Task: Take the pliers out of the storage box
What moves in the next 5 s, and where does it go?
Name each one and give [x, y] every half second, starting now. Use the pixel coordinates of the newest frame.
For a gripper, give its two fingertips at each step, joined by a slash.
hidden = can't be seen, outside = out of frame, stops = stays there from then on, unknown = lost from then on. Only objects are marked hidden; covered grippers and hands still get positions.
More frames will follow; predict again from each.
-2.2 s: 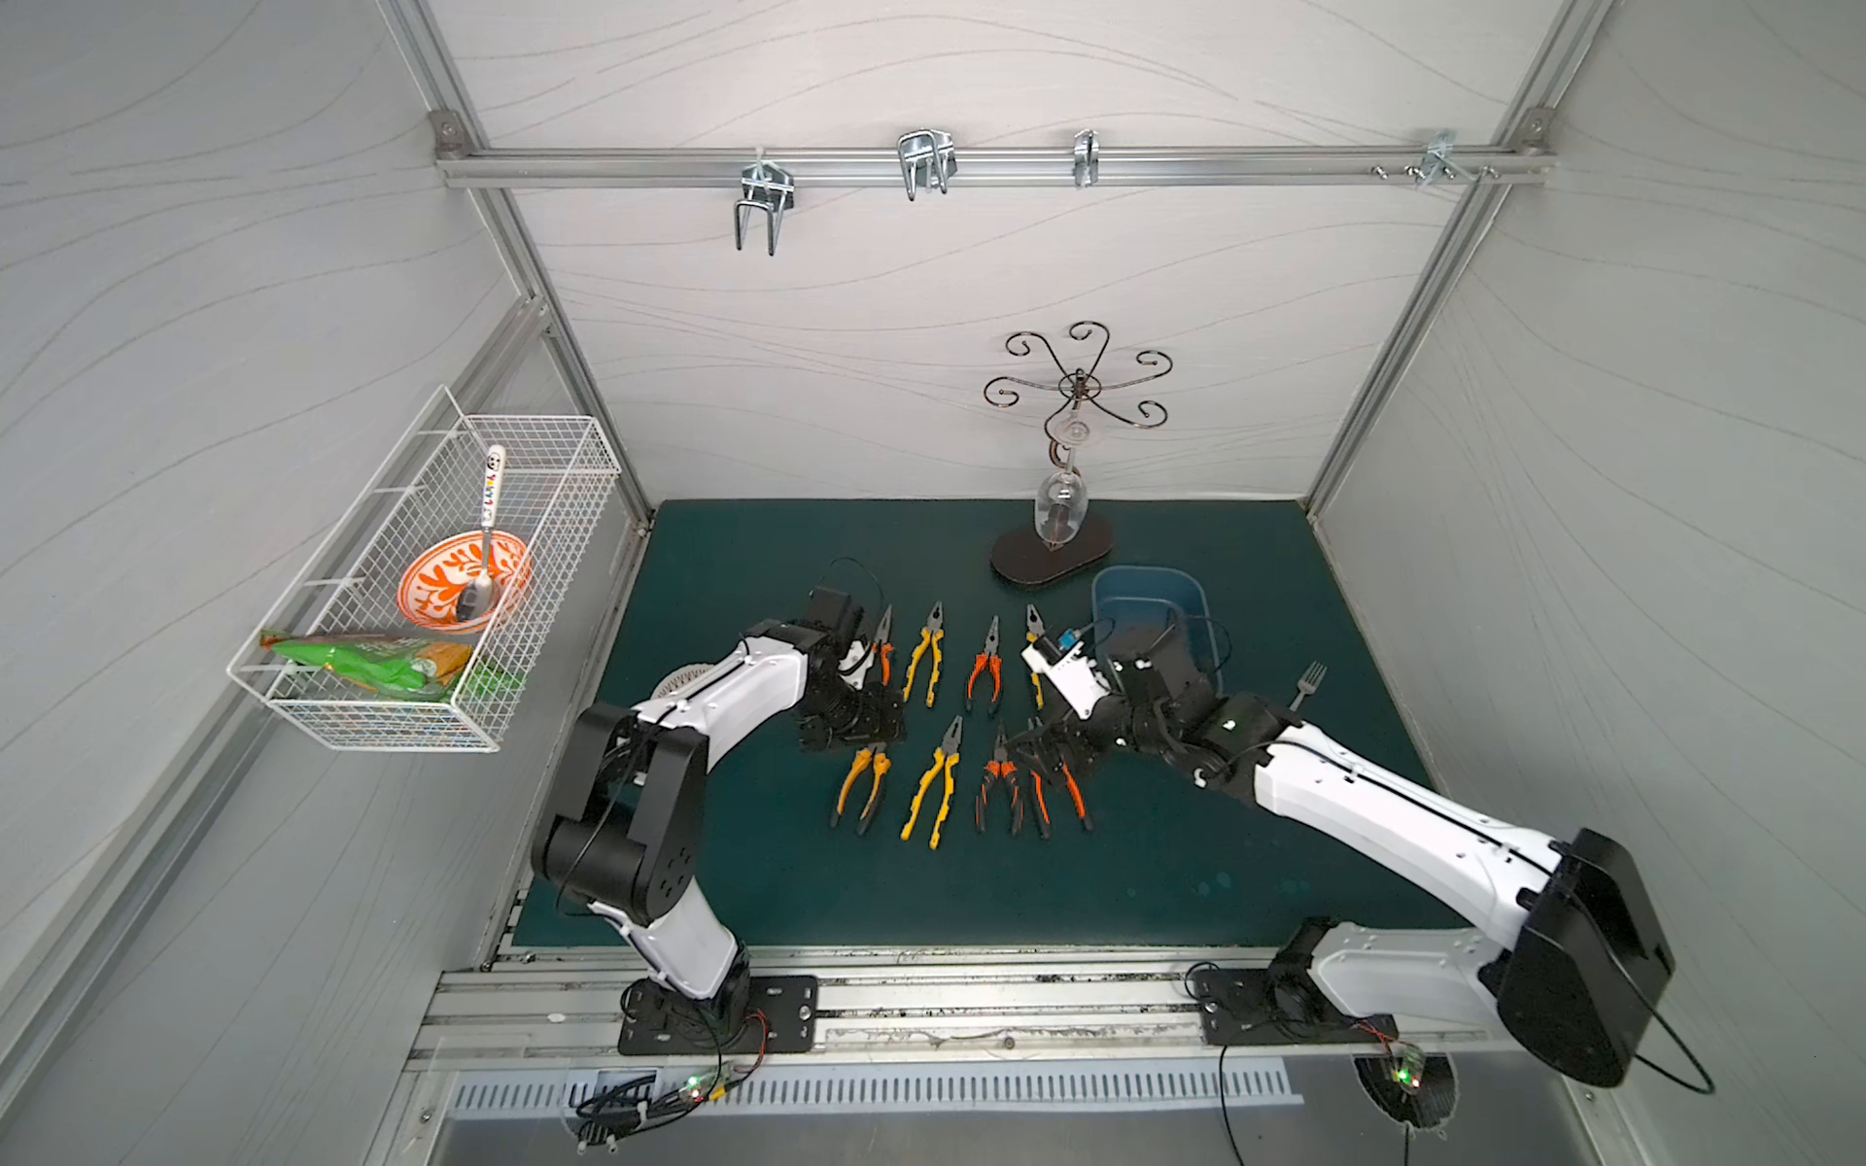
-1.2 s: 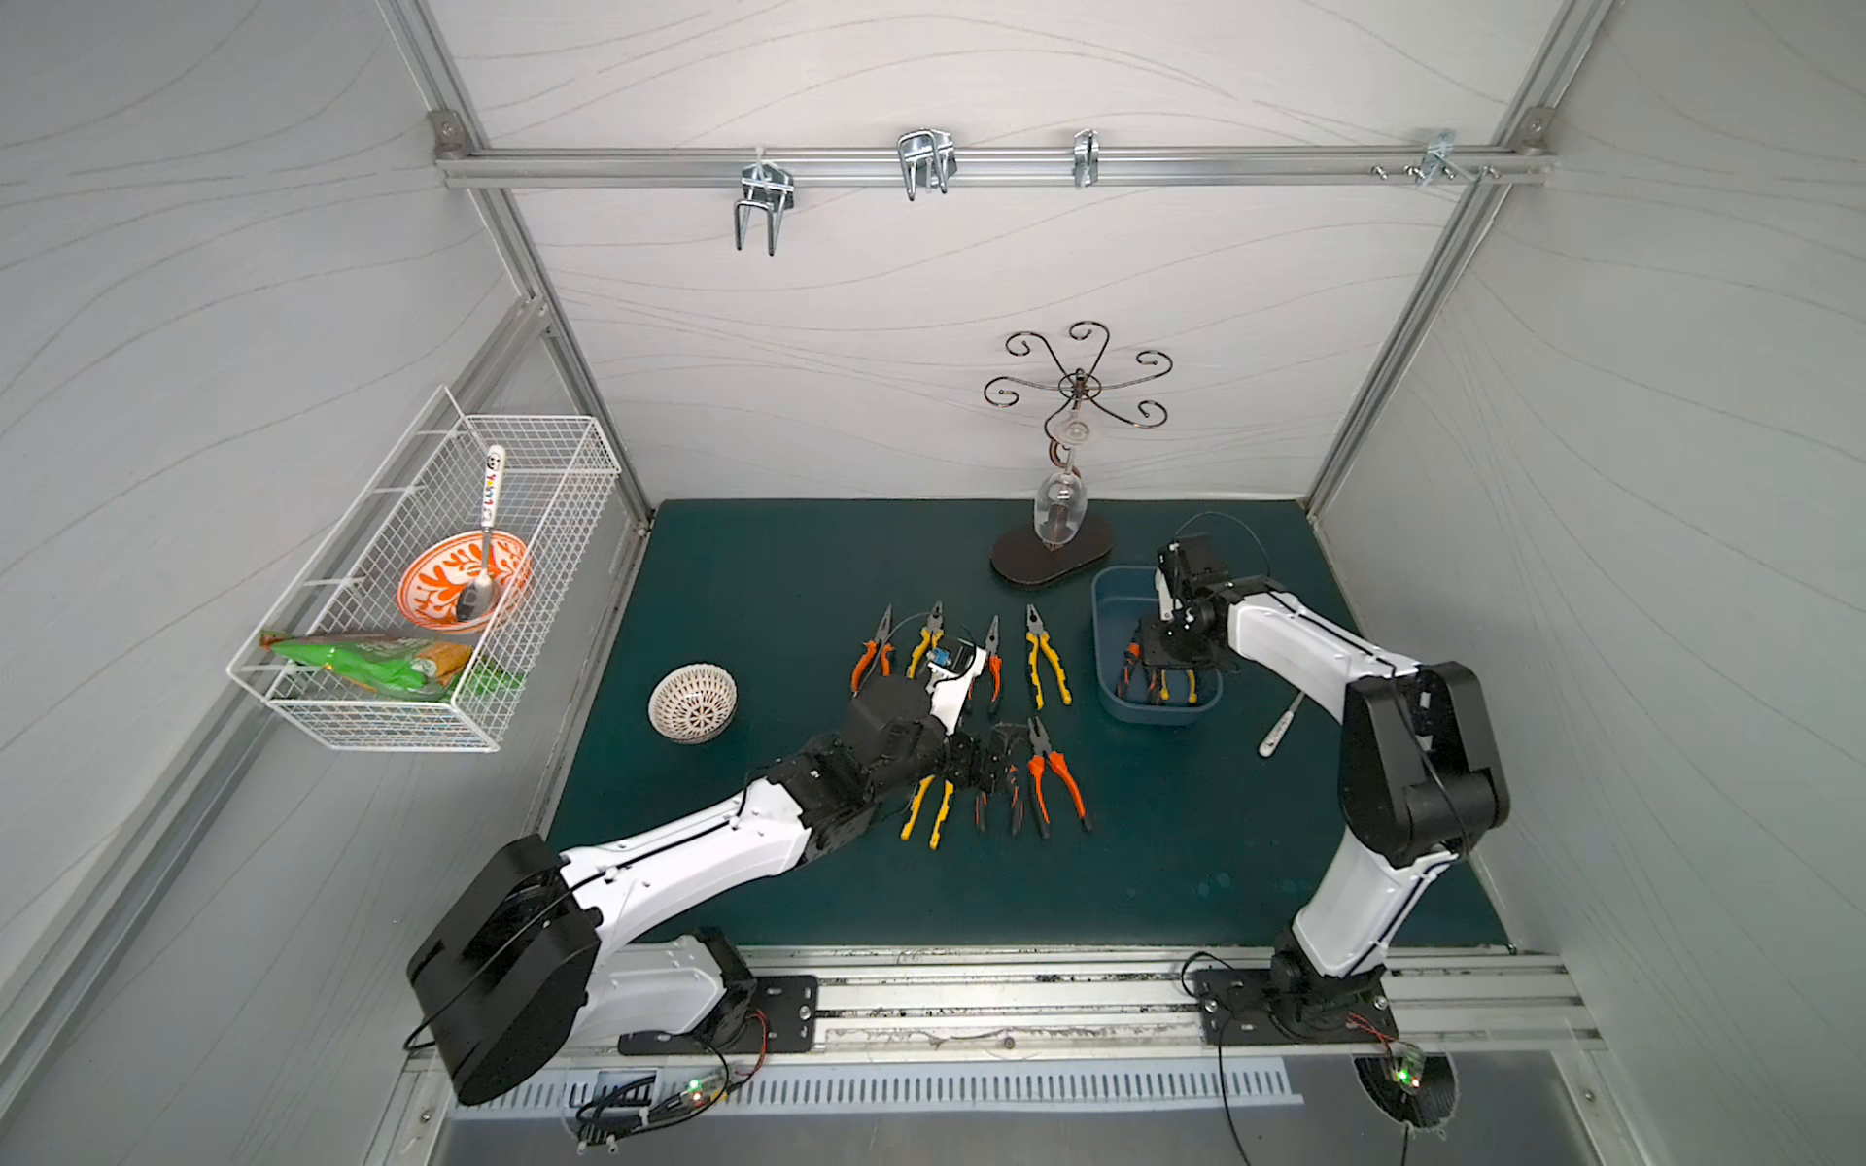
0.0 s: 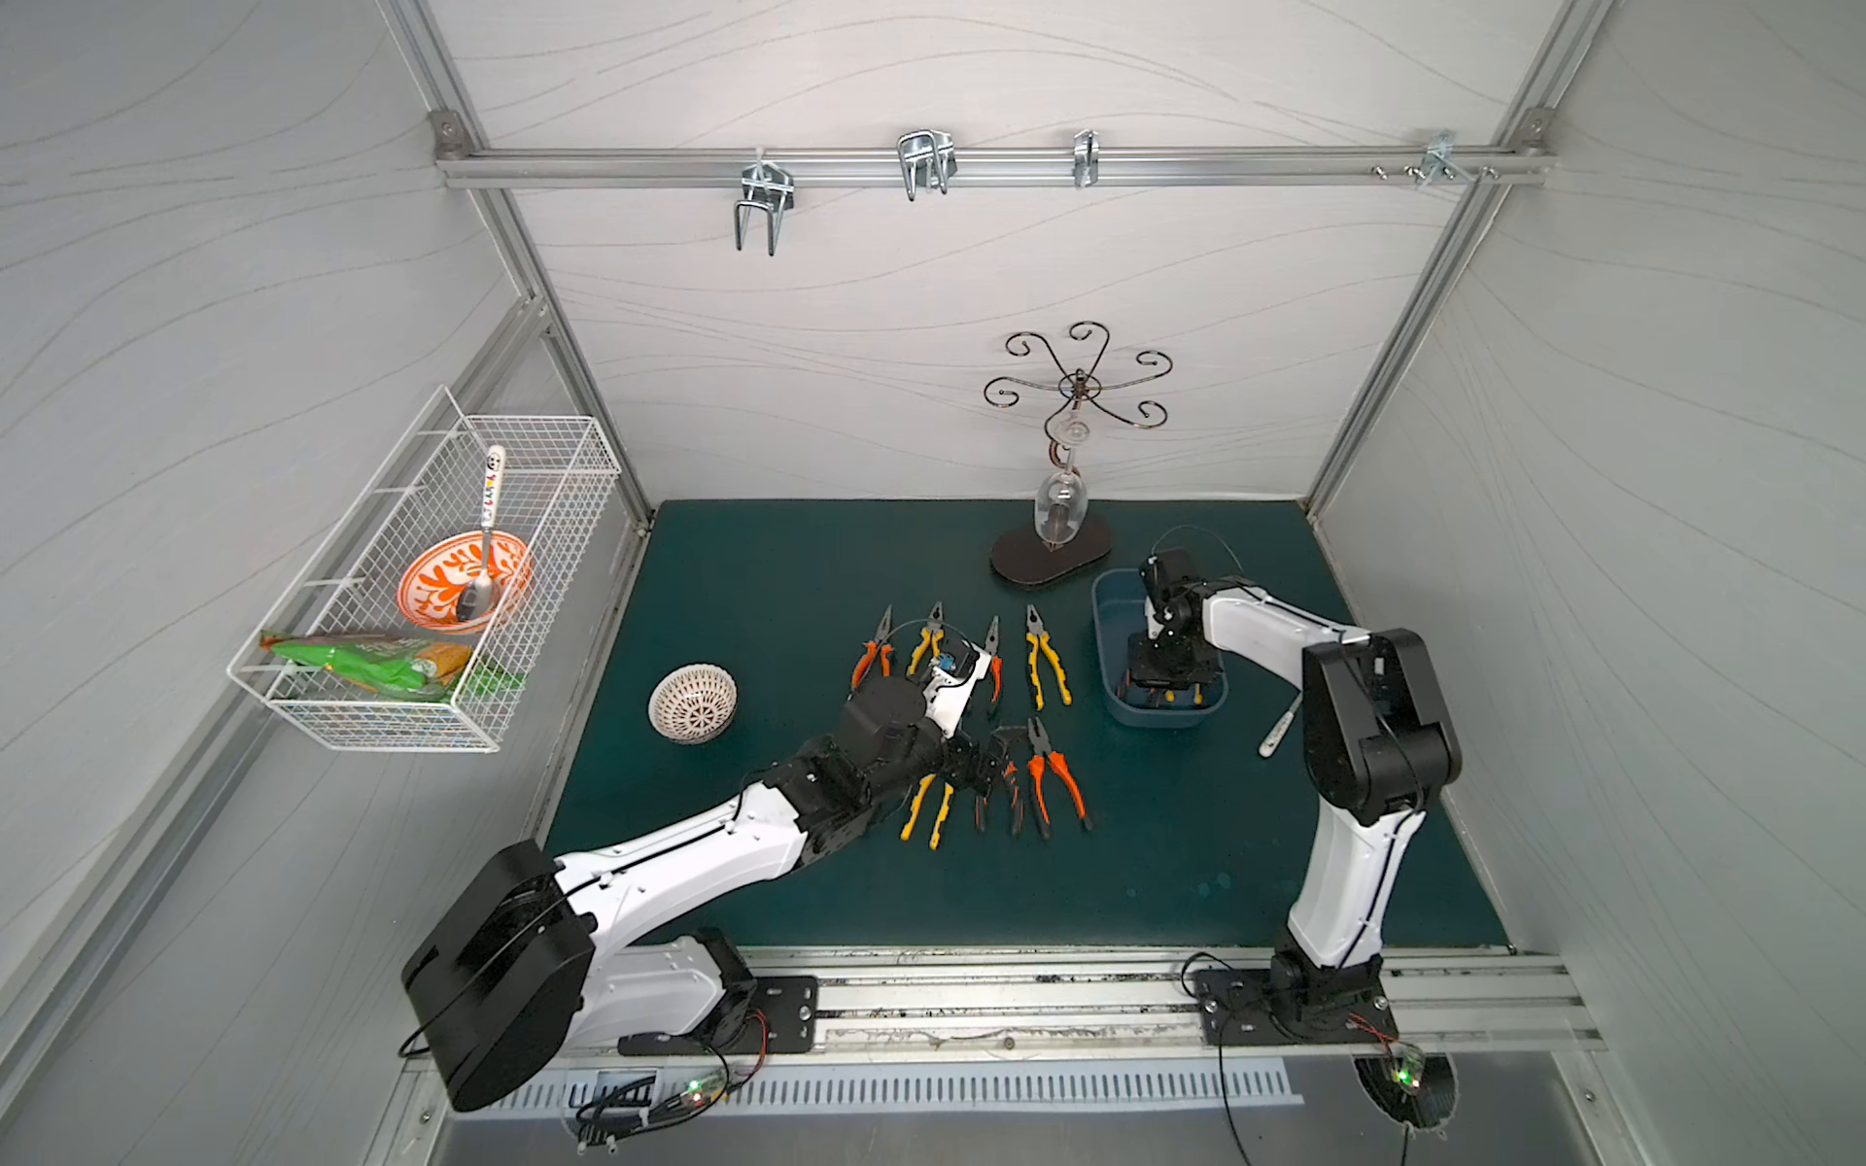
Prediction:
black and orange pliers: [1140, 662] [1143, 644] [1081, 641] [1033, 656] [1022, 656] [995, 654] [928, 650] [834, 650] [817, 659] stops
left gripper: [1006, 772]/[1009, 737] [994, 714]/[994, 682] [1025, 647]/[1022, 618] [1034, 643]/[1029, 619] [1026, 634]/[1023, 623] [1001, 630]/[999, 619] [934, 628]/[934, 616] [843, 630]/[843, 618] [826, 638]/[826, 627] stops
right gripper: [1140, 668]/[1143, 656] [1146, 653]/[1146, 641] [1081, 664]/[1081, 652] [1038, 677]/[1038, 664] [1033, 684]/[1033, 658] [1022, 691]/[1022, 659] [1003, 702]/[1002, 671] [980, 717]/[977, 688] stops

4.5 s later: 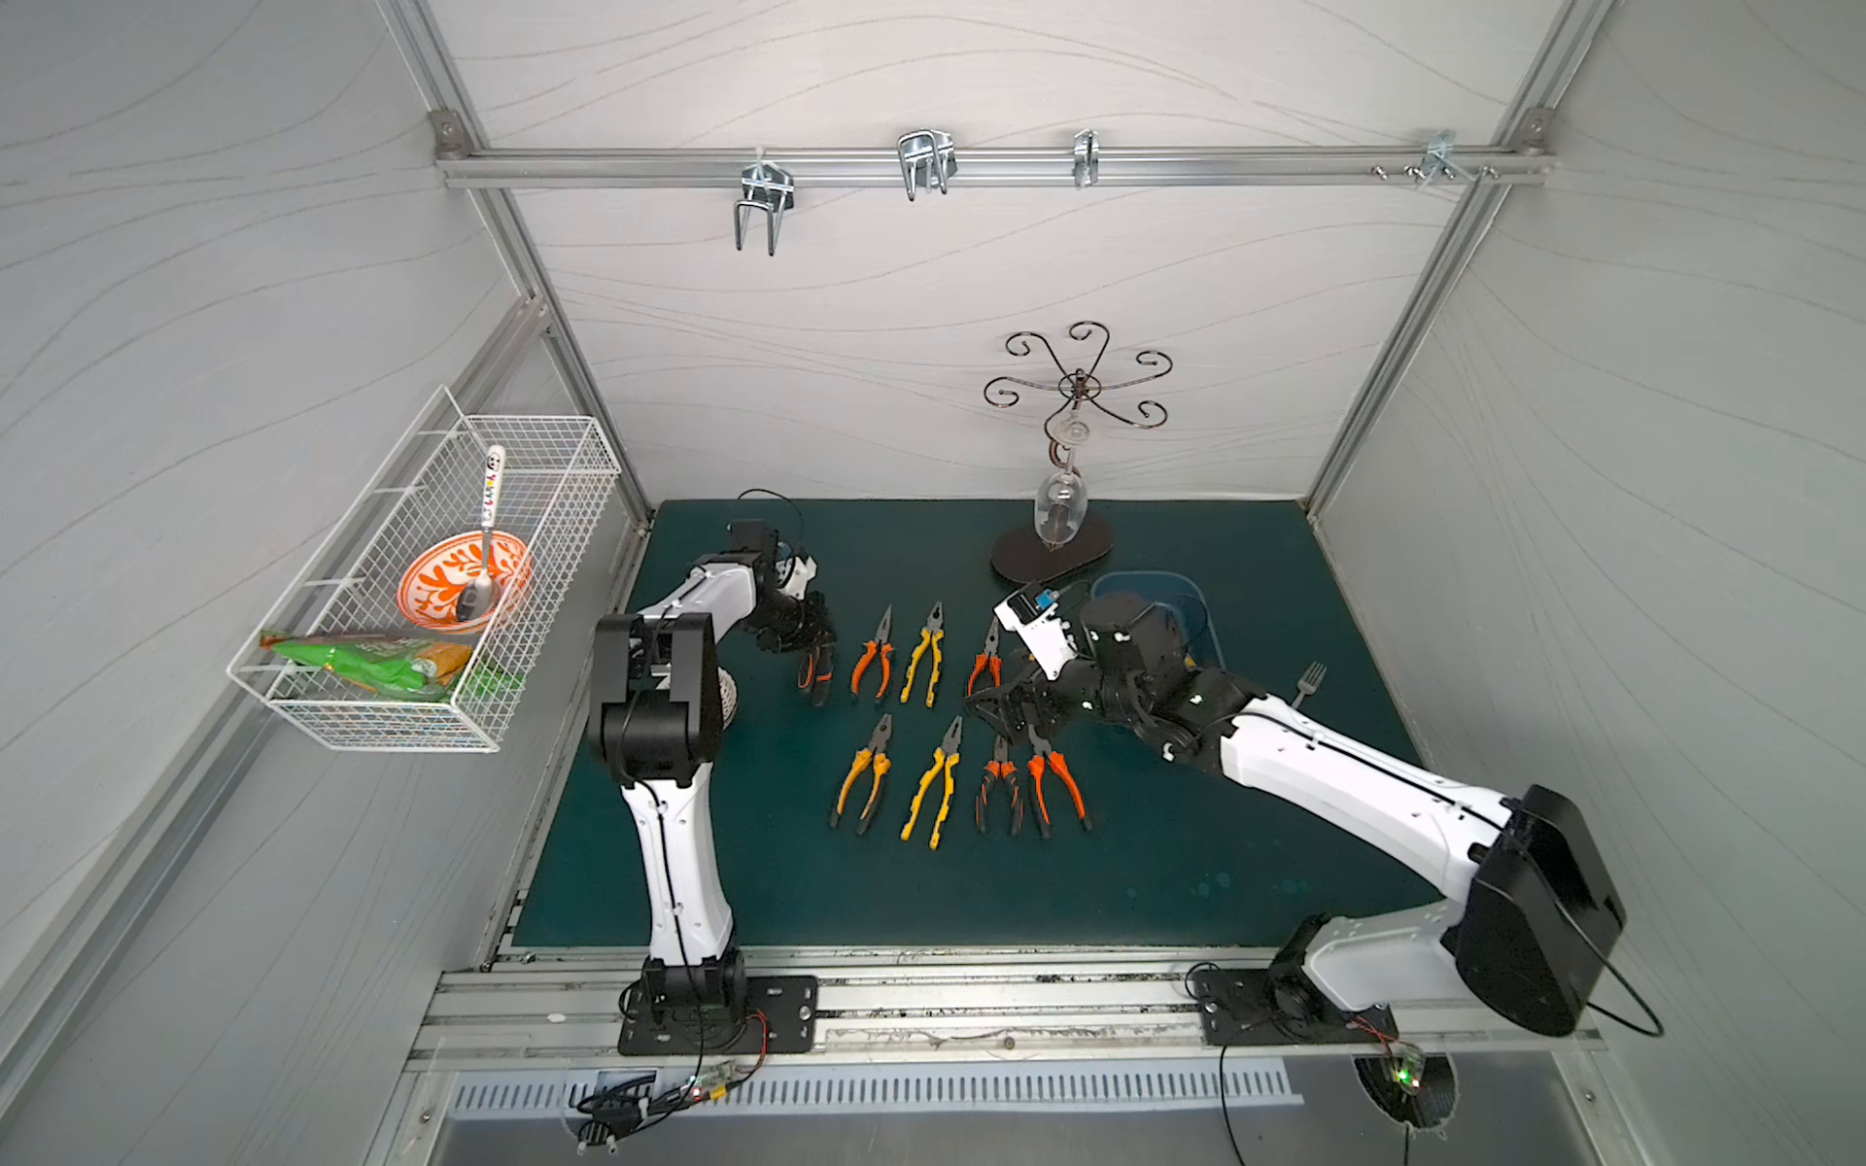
yellow and black pliers: hidden hidden hidden hidden [1178, 668] [1178, 665] [1179, 663] [1167, 649] [1131, 615] [1093, 602] [1086, 606]
left gripper: [825, 641]/[825, 630] [827, 645]/[827, 624] [838, 636]/[838, 609] [900, 655]/[900, 625] [967, 710]/[968, 678] [977, 733]/[980, 701] [974, 722]/[976, 690] [980, 685]/[977, 654] [1013, 630]/[1003, 601] [1062, 597]/[1051, 570] [1077, 590]/[1067, 569]
right gripper: [983, 729]/[977, 700] [983, 729]/[977, 700] [1006, 708]/[1002, 678] [1074, 674]/[1074, 642] [1134, 666]/[1135, 635] [1153, 669]/[1156, 645] [1163, 669]/[1164, 652] [1154, 662]/[1154, 648] [1122, 646]/[1122, 633] [1093, 645]/[1093, 634] [1086, 649]/[1086, 633]

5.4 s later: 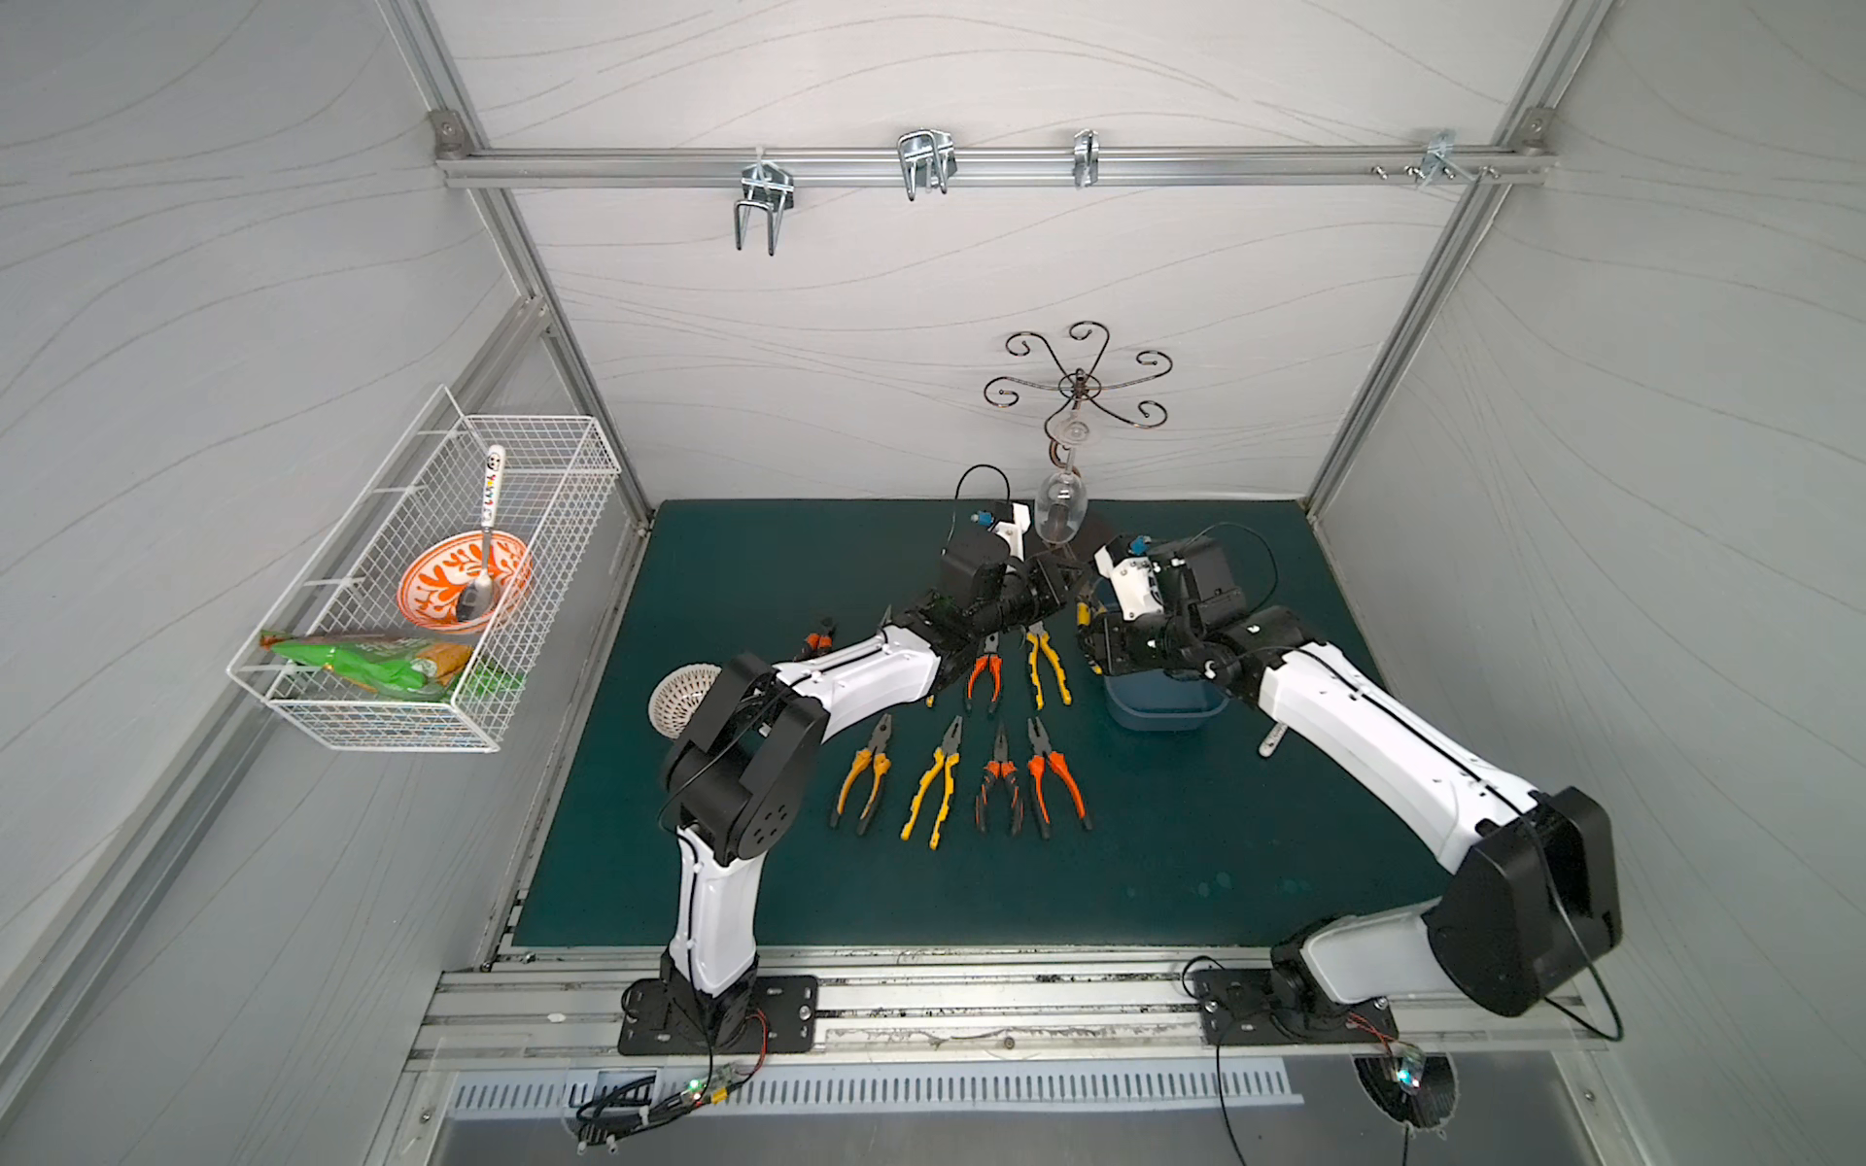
yellow and black pliers: [1085, 606] [1006, 647] [880, 724] [805, 777] [796, 798] stops
left gripper: [1079, 583]/[1073, 571] [994, 615]/[991, 603] [879, 687]/[879, 676] [815, 736]/[815, 725] [808, 758]/[808, 747] [807, 764]/[811, 749] [805, 764]/[815, 744] [810, 738]/[817, 711] [818, 696]/[819, 665] [808, 732]/[810, 702] [804, 726]/[807, 697]
right gripper: [1085, 653]/[1085, 630] [1070, 679]/[1070, 647] [998, 733]/[991, 705] [953, 787]/[945, 761] [953, 787]/[945, 761] [955, 782]/[947, 756] [959, 774]/[950, 748] [1009, 728]/[1004, 698] [1132, 682]/[1129, 648] [1180, 707]/[1179, 676] [1181, 705]/[1181, 676]

